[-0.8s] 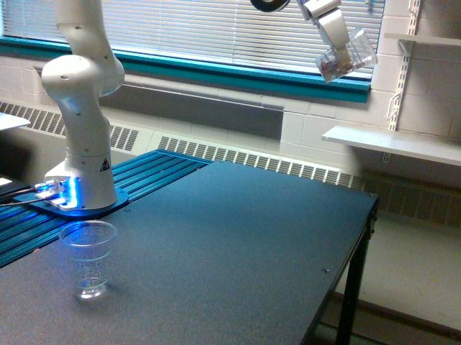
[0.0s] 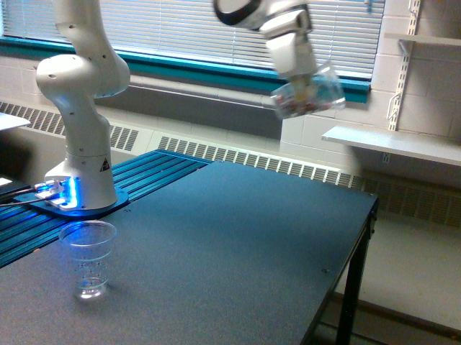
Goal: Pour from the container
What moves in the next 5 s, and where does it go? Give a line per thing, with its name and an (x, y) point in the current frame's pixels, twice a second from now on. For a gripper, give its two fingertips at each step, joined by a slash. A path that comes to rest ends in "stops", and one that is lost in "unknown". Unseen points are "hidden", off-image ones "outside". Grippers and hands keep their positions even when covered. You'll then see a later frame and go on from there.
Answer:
clear plastic container: (309, 93) (246, 101) (180, 100) (115, 129) (100, 150) (95, 167) (89, 177) (87, 181) stops
wrapped candies: (296, 107) (233, 115) (164, 110) (103, 137) (89, 152) (85, 164) (81, 174) (84, 205) (89, 242) (89, 245) (91, 252)
robot gripper: (303, 101)/(309, 94) (228, 109)/(254, 103) (153, 100)/(191, 103) (84, 130)/(128, 136) (71, 147)/(115, 153) (68, 162)/(110, 167) (63, 171)/(105, 176) (61, 174)/(104, 179) stops

